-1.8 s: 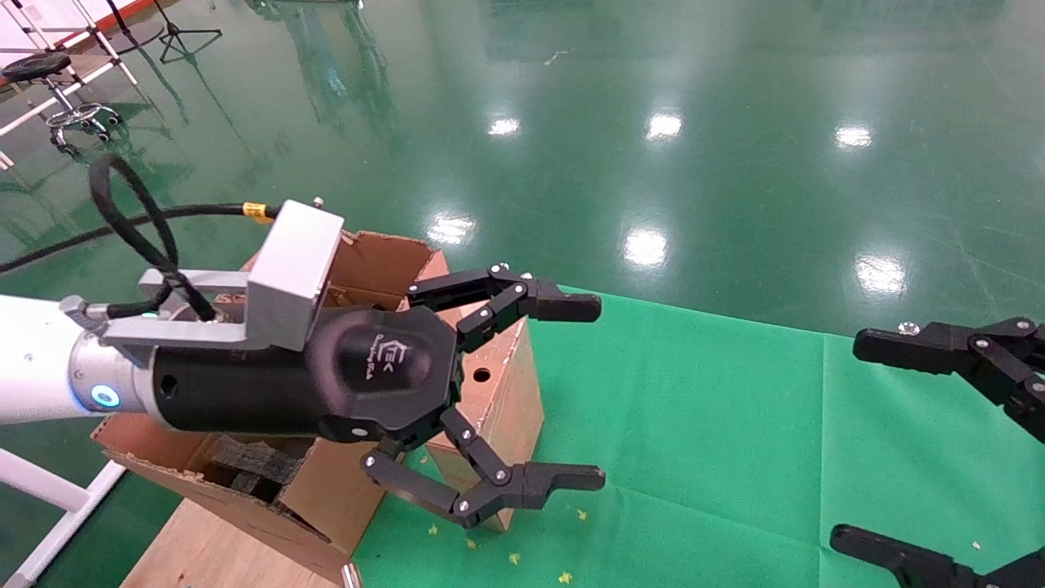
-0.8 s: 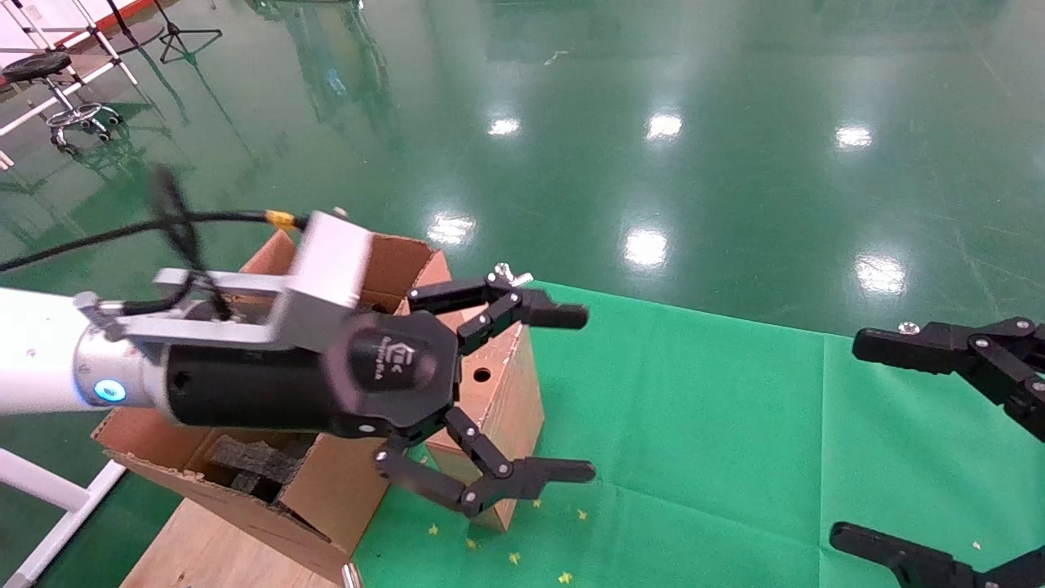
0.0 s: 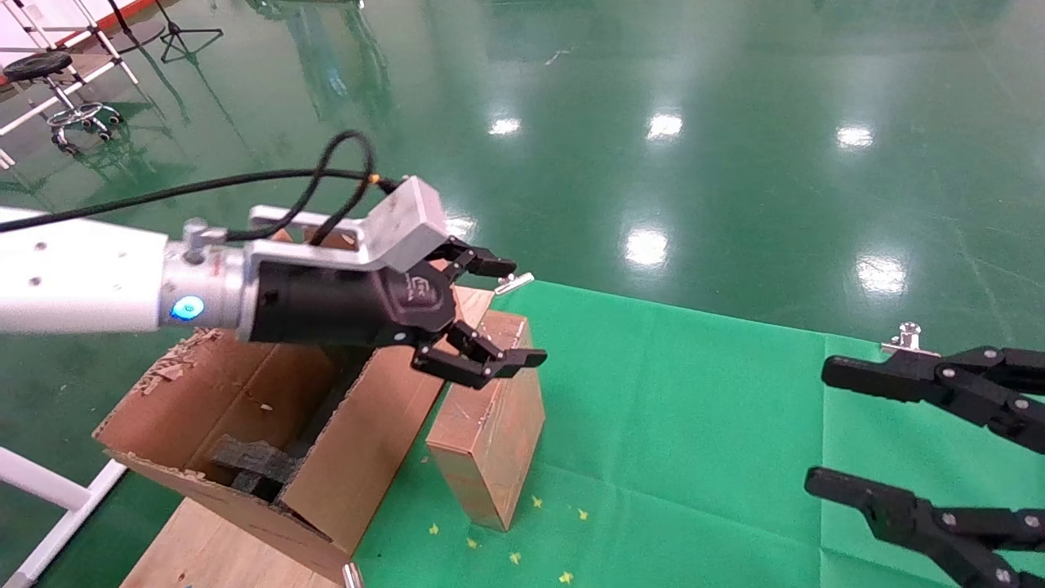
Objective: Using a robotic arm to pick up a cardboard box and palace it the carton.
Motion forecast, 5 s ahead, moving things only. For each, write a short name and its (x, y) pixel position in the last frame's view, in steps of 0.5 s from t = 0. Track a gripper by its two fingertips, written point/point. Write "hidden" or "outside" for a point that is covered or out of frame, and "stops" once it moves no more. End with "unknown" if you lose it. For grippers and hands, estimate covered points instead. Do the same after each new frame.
small brown cardboard box: (487, 420) (487, 420) (487, 420) (487, 420) (487, 420) (487, 420) (487, 421) (410, 396) (314, 364) (219, 332) (234, 358)
robot's left gripper: (541, 359)/(523, 283) (523, 333)/(486, 285) (527, 364)/(480, 327) (524, 396)/(477, 358) (525, 403)/(480, 364) (524, 402)/(481, 364) (523, 398)/(488, 368) (513, 282)/(495, 269) (316, 154)/(300, 144) (230, 269)/(216, 259) (236, 315)/(223, 307)
robot's right gripper: (985, 554)/(993, 419) (966, 506)/(970, 448) (963, 482)/(964, 468) (963, 480)/(963, 470) (963, 479)/(964, 470) (964, 488)/(966, 462) (973, 526)/(979, 434) (1000, 575)/(1008, 409) outside/(1023, 401) stops

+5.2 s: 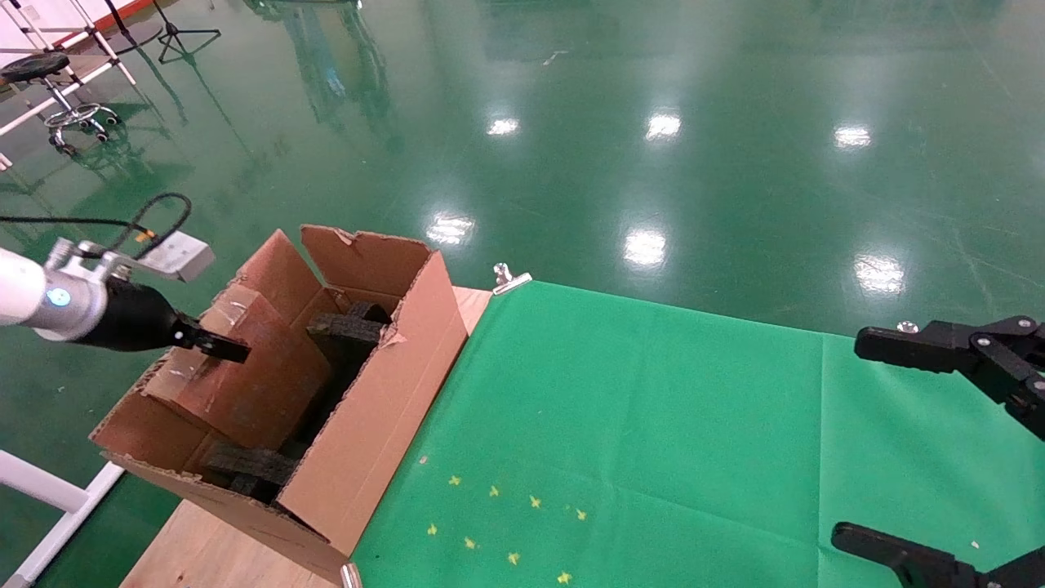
small brown cardboard box: (238, 371) (250, 377) (269, 392) (289, 406) (300, 415) stops
robot's left gripper: (242, 334)/(230, 326) (250, 346)/(237, 340) (250, 343)/(235, 336) (276, 321)/(247, 307) (306, 239)/(265, 220) (359, 228)/(319, 202) (444, 236)/(410, 199) (520, 277)/(495, 217) (580, 383)/(569, 276) (597, 496)/(601, 339) (596, 477)/(597, 329)

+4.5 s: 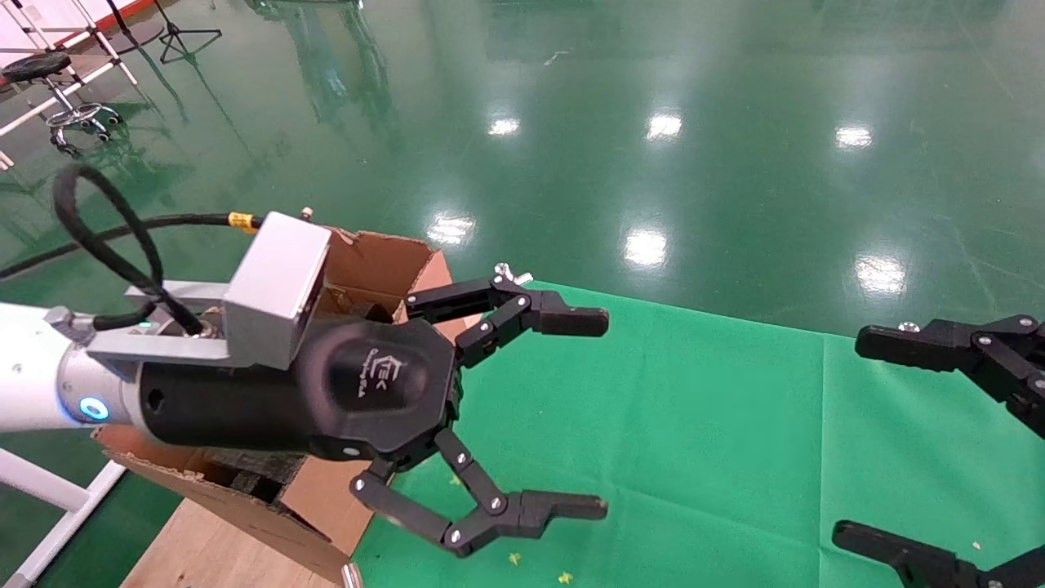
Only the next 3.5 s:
robot's left gripper: (597, 496)/(601, 339) (596, 477)/(597, 329) (595, 469)/(596, 324) stops

